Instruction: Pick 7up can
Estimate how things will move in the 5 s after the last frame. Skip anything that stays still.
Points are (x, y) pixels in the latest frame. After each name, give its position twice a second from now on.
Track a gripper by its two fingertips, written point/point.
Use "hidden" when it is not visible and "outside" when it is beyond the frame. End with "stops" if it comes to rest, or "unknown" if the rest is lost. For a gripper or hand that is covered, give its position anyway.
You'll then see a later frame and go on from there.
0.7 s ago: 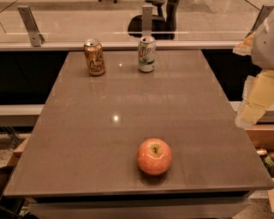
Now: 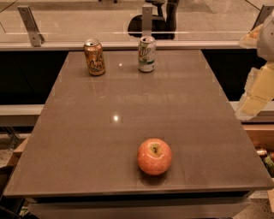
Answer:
robot gripper: (240, 115)/(241, 44) (230, 116)/(245, 51) (219, 117)/(249, 58) (201, 94)/(239, 44) (192, 85)/(234, 39) (181, 82)/(223, 39) (157, 78)/(197, 42) (145, 74)/(183, 46) (133, 70)/(168, 49) (136, 67)/(170, 48) (140, 61)/(176, 44)

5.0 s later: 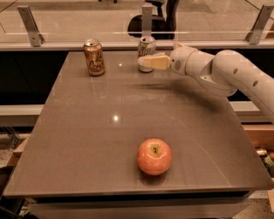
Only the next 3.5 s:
white and green 7up can: (147, 54) (147, 54) (147, 54) (145, 55) (144, 54) (143, 54) (143, 49) (145, 39)
robot gripper: (140, 61)/(176, 44) (138, 55)/(170, 37) (135, 48)/(164, 29) (135, 41)/(149, 29) (134, 37)/(142, 29) (133, 37)/(140, 29) (133, 31)/(140, 24) (133, 17)/(141, 11)

